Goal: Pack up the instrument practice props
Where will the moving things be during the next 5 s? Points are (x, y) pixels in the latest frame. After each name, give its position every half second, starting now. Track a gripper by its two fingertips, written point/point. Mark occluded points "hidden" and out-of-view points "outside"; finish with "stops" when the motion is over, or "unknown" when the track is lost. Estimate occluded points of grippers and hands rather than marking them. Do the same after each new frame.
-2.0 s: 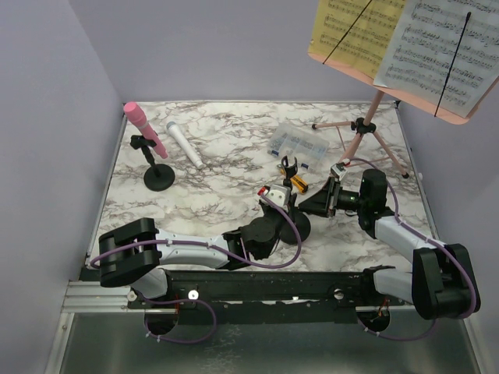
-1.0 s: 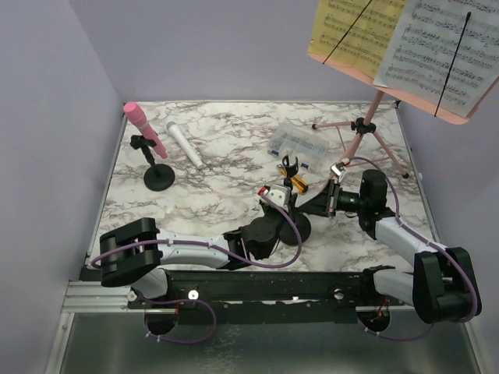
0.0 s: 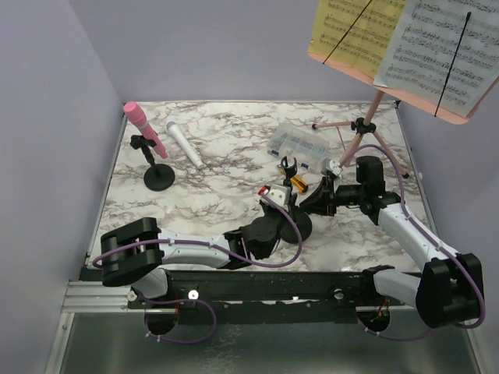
robot's right gripper: (299, 207)/(299, 206) (302, 211)/(302, 208) (305, 225)/(303, 214) (304, 223)/(303, 212) (302, 216)/(301, 210) (304, 211)/(304, 208) (308, 216)/(308, 199) (306, 216)/(308, 203) (312, 210)/(309, 211) (314, 223)/(311, 233) (310, 212)/(309, 223)

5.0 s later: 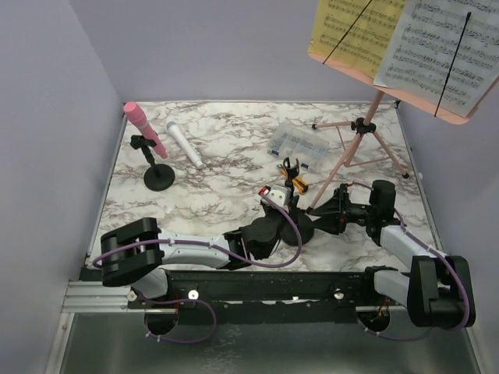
black microphone stand with empty clip: (296, 211) (297, 211) (297, 211) (298, 211) (300, 210) (302, 210) (306, 213) stops
robot's right gripper: (310, 213)/(309, 224) (302, 204)/(302, 215) (302, 204)/(302, 214) (302, 210)/(302, 212) (303, 206)/(304, 207) (306, 208)/(306, 207) (311, 213)/(311, 210) (316, 221)/(314, 212) (317, 229)/(317, 210) (318, 220)/(320, 204) (314, 204)/(315, 195)

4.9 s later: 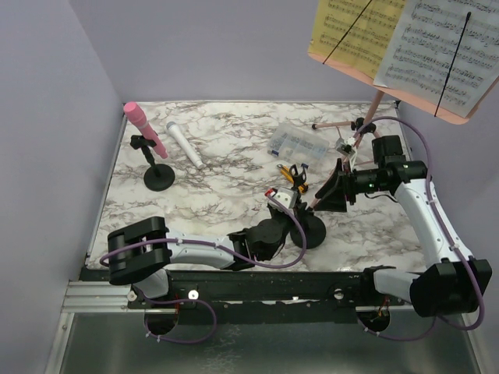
black microphone stand with empty clip: (306, 215) (302, 217) (302, 217) (302, 216) (302, 215) (301, 215) (301, 214) (303, 214) (306, 216) (307, 224) (306, 226)
robot's left gripper: (303, 201)/(305, 202) (300, 203)/(302, 204) (300, 203)/(302, 204) (300, 203)/(302, 204) (300, 203)/(302, 204) (300, 203)/(302, 204) (300, 203)/(302, 203) (300, 203)/(302, 203) (300, 203)/(303, 204) (285, 203)/(309, 217) (288, 215)/(308, 238)
robot's right gripper: (314, 207)/(315, 196) (322, 207)/(319, 216) (320, 202)/(318, 214) (310, 207)/(310, 221) (309, 207)/(309, 217) (306, 208)/(306, 219) (306, 213)/(306, 213) (309, 209)/(309, 209) (311, 197)/(323, 193) (319, 196)/(331, 188) (328, 190)/(346, 181)

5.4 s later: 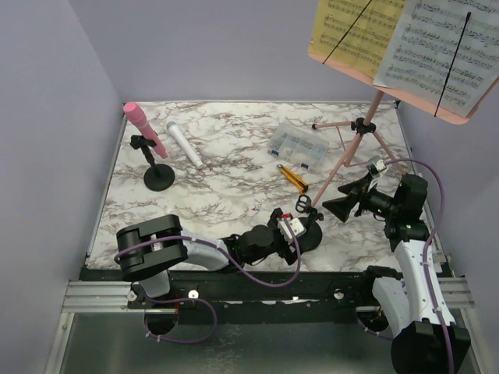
black microphone stand with empty clip: (306, 228) (306, 228) (306, 228) (302, 227) (297, 227) (278, 204) (251, 172) (225, 140) (210, 123) (202, 115) (200, 118)
robot's left gripper: (293, 222)/(308, 246) (306, 217)/(319, 237) (308, 221)/(316, 231) (311, 223)/(313, 225) (303, 224)/(305, 226) (274, 191)/(276, 193) (238, 150)/(241, 151) (221, 130)/(224, 129) (208, 120)/(211, 119) (199, 111)/(202, 110) (190, 111)/(206, 108)
robot's right gripper: (324, 202)/(338, 188) (326, 200)/(342, 183) (329, 198)/(346, 182) (331, 197)/(347, 181) (332, 196)/(349, 181) stops

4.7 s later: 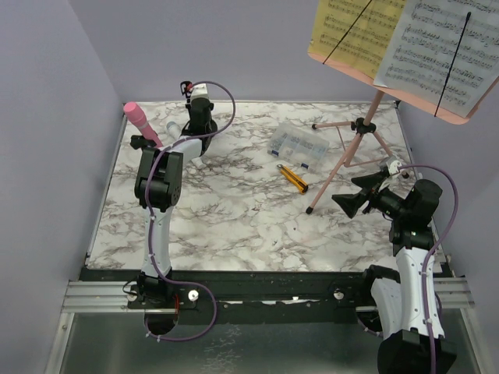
black stand of pink microphone: (154, 168) (154, 168) (154, 168) (154, 168) (154, 168) (154, 168) (154, 168) (154, 168) (154, 168) (154, 165) (162, 157)
robot's left gripper: (196, 111)/(201, 110) (187, 113)/(208, 109) (197, 120)/(220, 116) (218, 128)/(238, 129) (202, 140)/(225, 148) (163, 174)/(190, 169) (130, 188)/(148, 170) (137, 179)/(154, 168) (142, 161)/(155, 158) (147, 157)/(152, 155) (152, 146)/(157, 145)

